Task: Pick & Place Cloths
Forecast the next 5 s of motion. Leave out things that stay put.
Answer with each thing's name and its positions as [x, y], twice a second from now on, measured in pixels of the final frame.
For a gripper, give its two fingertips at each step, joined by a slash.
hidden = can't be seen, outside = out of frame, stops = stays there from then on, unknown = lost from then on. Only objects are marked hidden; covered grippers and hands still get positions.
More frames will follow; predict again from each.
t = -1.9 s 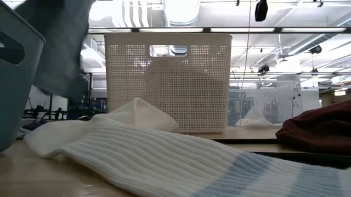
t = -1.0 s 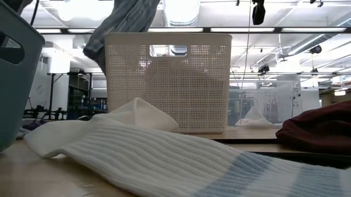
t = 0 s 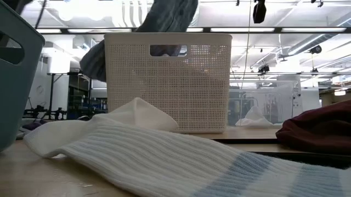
blue plaid garment: [147, 39] [143, 49] [139, 58] [134, 67] [134, 67] [135, 67] [140, 68] [142, 69] stops
robot's left gripper: outside [159, 13]/[159, 13] [156, 20]/[158, 10] outside [88, 22]/[94, 14] [92, 50]/[98, 43] [117, 37]/[119, 29] [119, 7]/[119, 7] [112, 28]/[112, 26] [110, 51]/[113, 40] [119, 43]/[121, 32]
robot's right gripper: outside outside outside outside outside outside outside [224, 3]/[224, 3] outside stops

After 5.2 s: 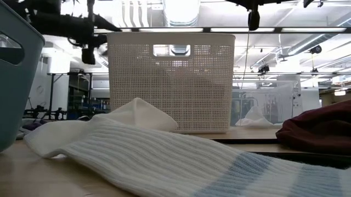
robot's left gripper: [124, 29]/[124, 23] [120, 21]/[120, 19] [106, 47]/[110, 42] [117, 51]/[121, 40] [124, 28]/[125, 25] [125, 3]/[125, 2] [109, 37]/[111, 33] [111, 45]/[117, 31] [126, 28]/[127, 24] [133, 31]/[133, 30] [146, 12]/[146, 11]
robot's right gripper: outside outside [224, 1]/[224, 1] [224, 3]/[224, 3] [224, 3]/[224, 3] [224, 4]/[224, 4] [224, 6]/[224, 6] [220, 13]/[220, 13] [220, 14]/[220, 14] [219, 14]/[219, 14] [220, 8]/[220, 8]

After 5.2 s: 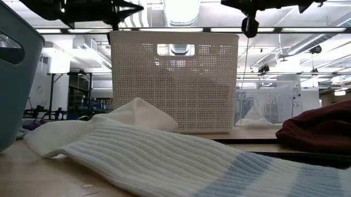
black garment: hidden hidden hidden hidden hidden hidden [313, 38] [244, 20] [203, 5] [181, 4] [177, 4]
robot's right gripper: [222, 3]/[222, 3] [278, 15]/[278, 15] outside outside outside outside outside outside outside outside outside

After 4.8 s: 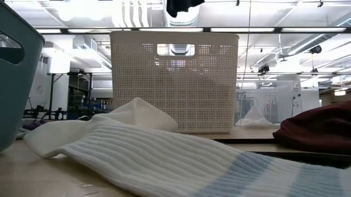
black garment: [183, 4] [168, 3] hidden hidden hidden hidden hidden hidden hidden hidden hidden
robot's left gripper: outside outside outside outside outside outside outside outside [30, 14]/outside [17, 72]/[25, 63] [6, 115]/[18, 108]

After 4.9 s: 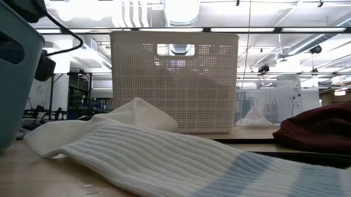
grey and purple sock: [27, 129] [27, 129] [49, 73] hidden hidden hidden hidden hidden hidden [240, 13] [255, 31]
robot's left gripper: [6, 110]/[18, 103] outside/[8, 123] [50, 84]/[50, 83] outside outside outside outside outside outside outside outside
robot's right gripper: outside outside outside outside outside outside outside outside outside outside [250, 26]/[250, 26]

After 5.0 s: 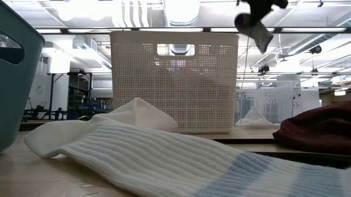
grey and purple sock: [255, 31] [266, 76] [271, 118] stops
white sock with blue stripes: [184, 158] [184, 158] [184, 158] [184, 158] [184, 158] [184, 158] [184, 158] [183, 159] [183, 160] [192, 155] [222, 132]
robot's left gripper: outside outside outside outside outside [144, 29]/outside [134, 103]/[150, 87] [127, 94]/[142, 81] [126, 119]/[141, 112] [146, 104]/[146, 104] [192, 4]/[192, 3]
robot's right gripper: [250, 26]/[250, 26] [258, 68]/[259, 68] [249, 64]/[255, 67] [237, 31]/[243, 37] [230, 3]/[233, 11] outside outside outside outside outside outside

